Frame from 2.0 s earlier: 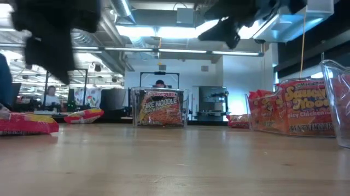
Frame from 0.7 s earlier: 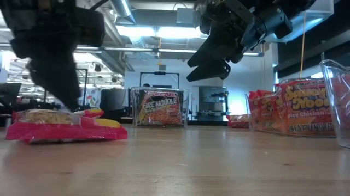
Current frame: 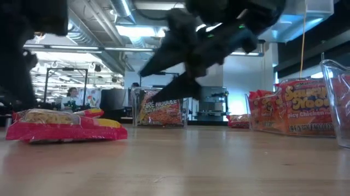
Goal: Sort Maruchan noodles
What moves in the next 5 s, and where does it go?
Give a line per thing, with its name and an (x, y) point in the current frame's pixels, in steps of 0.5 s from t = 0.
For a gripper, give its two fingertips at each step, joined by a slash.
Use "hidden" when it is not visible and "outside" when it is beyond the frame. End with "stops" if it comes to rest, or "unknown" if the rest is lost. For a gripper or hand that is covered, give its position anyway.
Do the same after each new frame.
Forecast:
pink and yellow ramen packet: (67, 126) (70, 126) (70, 126) (75, 127) (81, 127) (94, 123) (99, 117) (100, 107) (156, 44) hidden hidden
robot's left gripper: (33, 106)/(29, 98) (8, 145)/outside (38, 101)/(33, 96) (26, 131)/(19, 134) (32, 137)/(26, 143) (64, 133)/(61, 138) (71, 129)/(68, 134) (51, 139)/(44, 145) (50, 141)/(45, 145) (59, 140)/(57, 144) (64, 140)/(63, 143)
robot's right gripper: (142, 77)/(154, 100) (99, 94)/(115, 118) (95, 112)/(113, 134) (91, 109)/(109, 133) (91, 122)/(110, 145) (79, 108)/(99, 136) (75, 99)/(86, 121) (89, 98)/(93, 107) (152, 37)/(152, 48) outside outside

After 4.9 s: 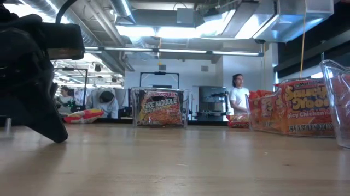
pink and yellow ramen packet: hidden hidden (349, 53) (348, 77) (347, 79) (347, 84) (347, 88) stops
red and yellow ramen packet: hidden hidden hidden hidden hidden hidden hidden hidden hidden (1, 133) (45, 126)
robot's left gripper: (64, 140)/(63, 143) (66, 139)/(65, 142) (78, 136)/(80, 139) (86, 135)/(87, 137) (86, 135)/(87, 137) (85, 136)/(86, 138) (89, 129)/(92, 128) outside outside outside (53, 111)/(58, 105)
robot's right gripper: outside outside outside outside outside outside outside (265, 19)/(261, 30) (221, 60)/(220, 67) (212, 60)/(210, 70) (188, 34)/(196, 57)

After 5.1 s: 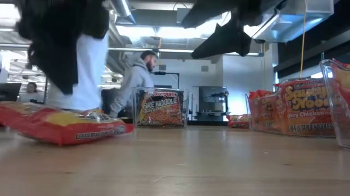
red and yellow ramen packet: (59, 124) (58, 125) (73, 127) (87, 129) (102, 127) (117, 123) (131, 108) (144, 76) hidden hidden hidden
robot's left gripper: (69, 95)/(74, 87) (45, 113)/(37, 113) (60, 135)/(56, 132) (77, 126)/(75, 115) (68, 115)/(62, 106) (84, 146)/(82, 146) (97, 133)/(92, 130) (70, 88)/(47, 70) (69, 69)/(46, 43) (93, 68)/(80, 45) (102, 68)/(93, 44)
robot's right gripper: (183, 30)/(193, 57) (132, 82)/(153, 111) (115, 111)/(141, 140) (112, 107)/(138, 138) (128, 107)/(153, 140) (110, 107)/(138, 141) (102, 90)/(116, 113) (126, 68)/(130, 76) outside outside outside

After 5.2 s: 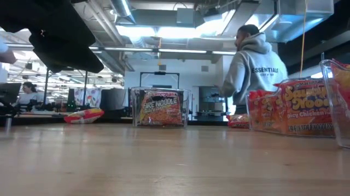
robot's left gripper: (102, 68)/(93, 44) (101, 68)/(92, 44) (101, 68)/(92, 44) (101, 68)/(93, 44) (127, 76)/(122, 63) (110, 121)/(107, 126) (102, 123)/(100, 126) (104, 123)/(102, 126) (104, 124)/(101, 126) (110, 120)/(107, 120) (109, 120)/(108, 120)
robot's right gripper: outside outside outside outside (243, 52)/(239, 48) (219, 95)/(225, 93) (232, 108)/(232, 108) (220, 107)/(220, 107) (227, 115)/(228, 115) (235, 116)/(235, 116) (234, 121)/(235, 121)

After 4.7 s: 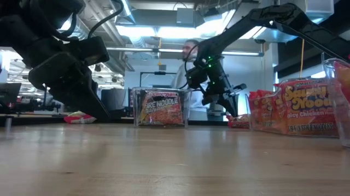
red and yellow ramen packet: (242, 121) (240, 121) (239, 121) (239, 121) (239, 121) (239, 121) (239, 121) (241, 121) (245, 121) (241, 121) (231, 121)
robot's right gripper: (236, 117)/(236, 117) (233, 122)/(234, 122) (220, 117)/(220, 117) (225, 104)/(225, 104) (228, 114)/(233, 110) (225, 111)/(230, 109) (213, 113)/(213, 113) (233, 119)/(233, 119) (237, 118)/(237, 118) (234, 120)/(234, 120) (215, 107)/(216, 107)

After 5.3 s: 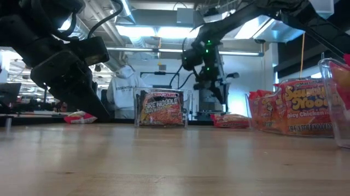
red and yellow ramen packet: (231, 121) (229, 121) (223, 121) (212, 122) (198, 123) (184, 124) (161, 122) (145, 126) (149, 125) (150, 125) (144, 125)
robot's left gripper: (109, 120)/(108, 120) (110, 120)/(109, 119) (110, 119)/(110, 118) (111, 117)/(111, 114) (109, 97)/(106, 87) (150, 94)/(154, 84) (126, 126)/(132, 127) (112, 81)/(112, 72) (127, 120)/(127, 117) (126, 123)/(126, 122) (125, 124)/(124, 123)
robot's right gripper: (223, 104)/(223, 104) (231, 118)/(231, 118) (220, 116)/(221, 115) (209, 116)/(210, 116) (138, 96)/(138, 97) (200, 98)/(200, 98) (202, 124)/(202, 124) (171, 76)/(171, 76) (153, 100)/(163, 118) (158, 108)/(170, 133) (139, 105)/(151, 138)

